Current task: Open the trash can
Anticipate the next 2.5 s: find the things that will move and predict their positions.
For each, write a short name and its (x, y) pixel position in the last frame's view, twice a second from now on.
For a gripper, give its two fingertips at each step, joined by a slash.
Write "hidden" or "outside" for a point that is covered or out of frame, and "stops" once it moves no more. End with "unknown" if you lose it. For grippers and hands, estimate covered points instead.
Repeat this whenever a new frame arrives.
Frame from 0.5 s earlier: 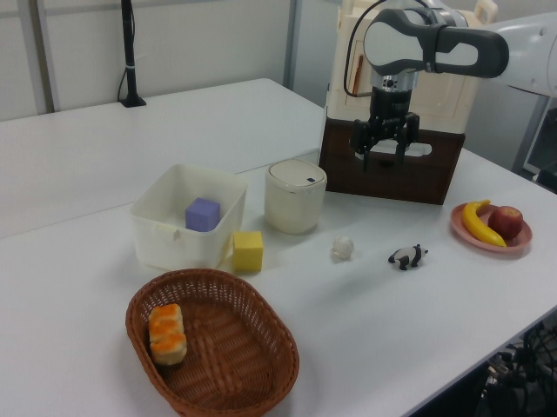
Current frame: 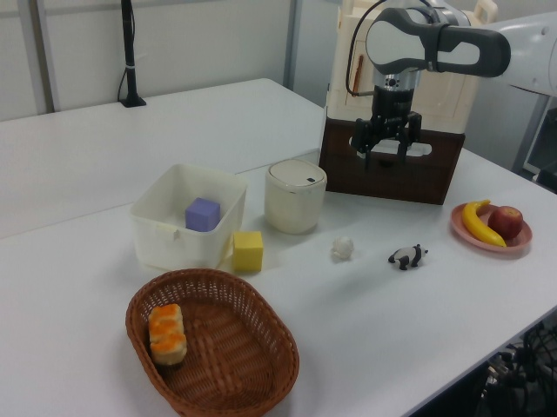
gripper: (400, 162)/(365, 168) (381, 165)/(364, 169) (336, 172)/(336, 172) (317, 177)/(317, 177) (310, 179)/(310, 179) (357, 163)/(348, 163)

